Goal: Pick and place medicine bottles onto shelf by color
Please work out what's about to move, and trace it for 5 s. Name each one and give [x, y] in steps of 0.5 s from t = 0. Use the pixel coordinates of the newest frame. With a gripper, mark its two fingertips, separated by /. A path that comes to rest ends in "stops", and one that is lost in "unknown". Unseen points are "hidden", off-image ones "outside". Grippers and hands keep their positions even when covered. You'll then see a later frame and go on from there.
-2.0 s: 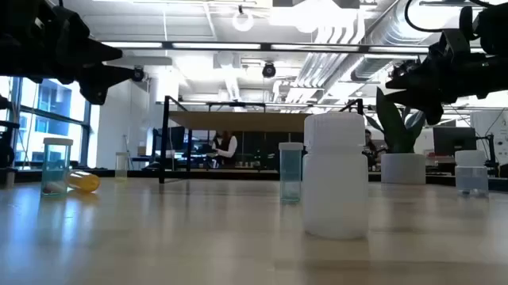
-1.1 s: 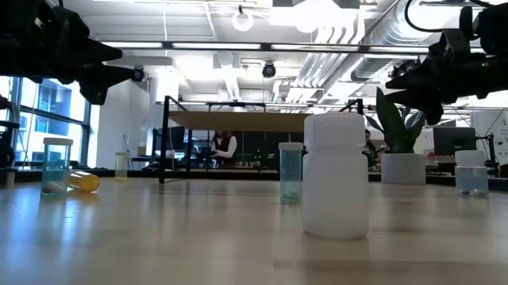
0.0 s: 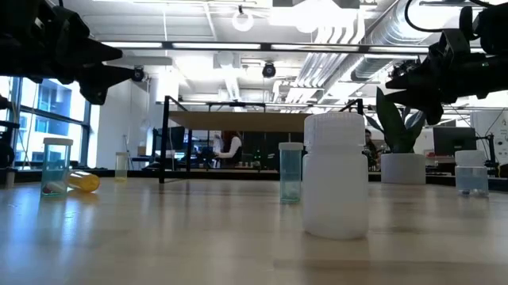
robot's right gripper: [385, 89]/[384, 100] [385, 89]/[384, 100] [385, 89]/[384, 100] [385, 88]/[384, 99] [383, 92]/[384, 103] [383, 89]/[384, 102] [382, 83]/[383, 97] [384, 54]/[382, 71] [394, 18]/[390, 41] [383, 37]/[380, 56] [368, 61]/[360, 79]

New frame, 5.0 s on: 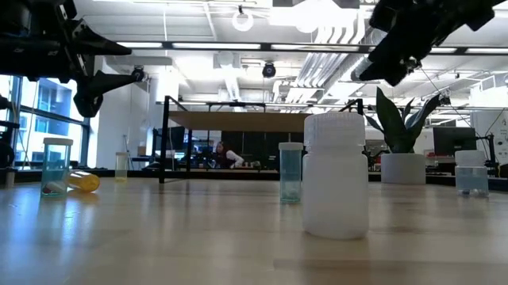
orange pill bottle: hidden hidden hidden hidden hidden hidden hidden [294, 121] [283, 83] [284, 61] [292, 87]
robot's left gripper: [138, 79]/[133, 55] [138, 79]/[133, 55] [137, 79]/[133, 55] [137, 79]/[133, 55] [137, 80]/[133, 56] [137, 80]/[133, 56] [138, 79]/[133, 56] [138, 79]/[133, 56] [138, 78]/[133, 58] [138, 82]/[140, 65] [135, 85]/[139, 70]
robot's right gripper: [368, 61]/[360, 79] [350, 94]/[339, 105] [338, 128]/[328, 135] [333, 149]/[324, 154] [332, 159]/[324, 163] [330, 159]/[324, 162] [326, 156]/[324, 160] [279, 96]/[282, 101] [264, 61]/[270, 65] [285, 46]/[290, 49] [286, 84]/[290, 87]

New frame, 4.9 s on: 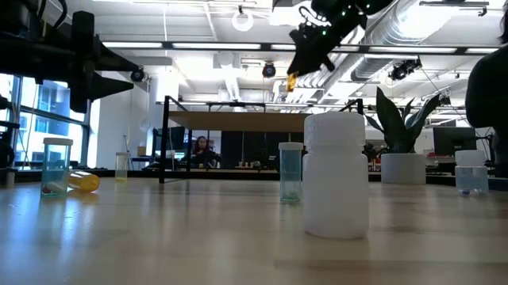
orange pill bottle: [291, 82] [294, 107] [293, 108] stops
robot's left gripper: [135, 85]/[139, 70] [135, 85]/[139, 70] [134, 85]/[139, 70] [134, 85]/[139, 70] [134, 85]/[139, 70] [133, 79]/[138, 63] [120, 29]/[126, 14] [126, 13]/[137, 10] [129, 45]/[137, 44] [130, 81]/[134, 80] [129, 111]/[128, 109]
robot's right gripper: [286, 76]/[291, 79] [289, 100]/[292, 102] [285, 106]/[289, 107] [285, 106]/[289, 108] [284, 104]/[289, 107] [278, 81]/[284, 84] [279, 60]/[284, 63] [282, 62]/[287, 64] [294, 43]/[299, 45] [298, 36]/[304, 39] [299, 37]/[305, 40]

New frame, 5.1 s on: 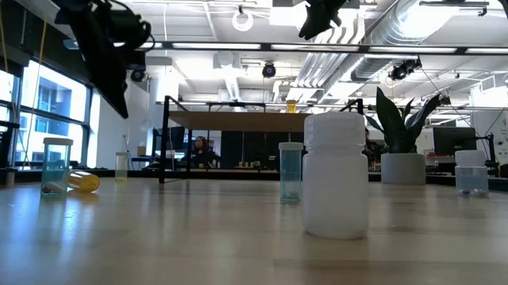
pale yellow pill bottle: [121, 165] [121, 165] [121, 165] [121, 165] [121, 165] [121, 165] [119, 165] [122, 154] [136, 123] [161, 83] [192, 68]
robot's left gripper: [127, 117]/[126, 115] [123, 139]/[122, 138] [126, 152]/[126, 152] [126, 155]/[126, 156] [124, 155]/[124, 156] [124, 155]/[124, 156] [122, 155]/[122, 155] [125, 144]/[126, 144] [137, 113]/[138, 113] [155, 70]/[157, 71] [192, 50]/[194, 51]

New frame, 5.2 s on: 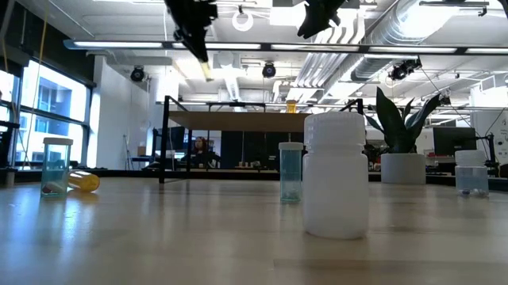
pale yellow pill bottle: [206, 70] [211, 95] [206, 105] stops
robot's left gripper: [204, 62]/[206, 61] [209, 87]/[211, 87] [204, 96]/[206, 96] [203, 99]/[205, 99] [205, 102]/[207, 102] [207, 102]/[210, 102] [206, 96]/[209, 96] [202, 60]/[205, 58] [191, 58]/[192, 49] [184, 61]/[185, 50] [179, 56]/[177, 41]
robot's right gripper: [298, 36]/[303, 39] [298, 36]/[303, 39] [298, 36]/[304, 39] [298, 36]/[304, 39] [299, 37]/[304, 40] [299, 37]/[304, 40] [299, 37]/[304, 40] [303, 33]/[309, 37] [299, 43]/[305, 51] [308, 34]/[313, 48] [313, 35]/[314, 54]

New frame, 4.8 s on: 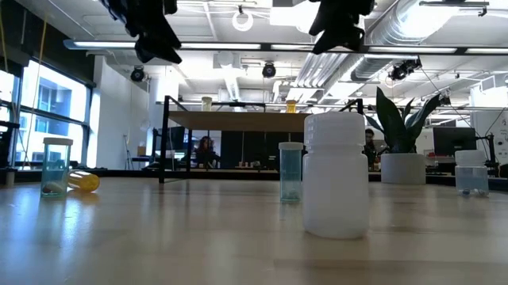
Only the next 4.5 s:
teal pill bottle: [291, 172] [291, 172] [291, 172] [291, 172] [291, 172] [291, 172] [291, 172] [283, 161] [248, 112] [241, 69]
robot's left gripper: [180, 61]/[180, 47] [177, 47]/[173, 28] [168, 35]/[162, 11] [169, 37]/[165, 13] [169, 37]/[166, 13] [170, 38]/[167, 15] [170, 40]/[168, 18] [172, 50]/[172, 34] [171, 62]/[171, 54] [170, 71]/[173, 66]
robot's right gripper: [312, 36]/[315, 53] [317, 42]/[316, 61] [304, 61]/[298, 75] [298, 115]/[289, 120] [289, 126]/[282, 133] [290, 154]/[281, 157] [291, 158]/[285, 160] [290, 158]/[286, 160] [251, 101]/[255, 110] [232, 49]/[237, 55]

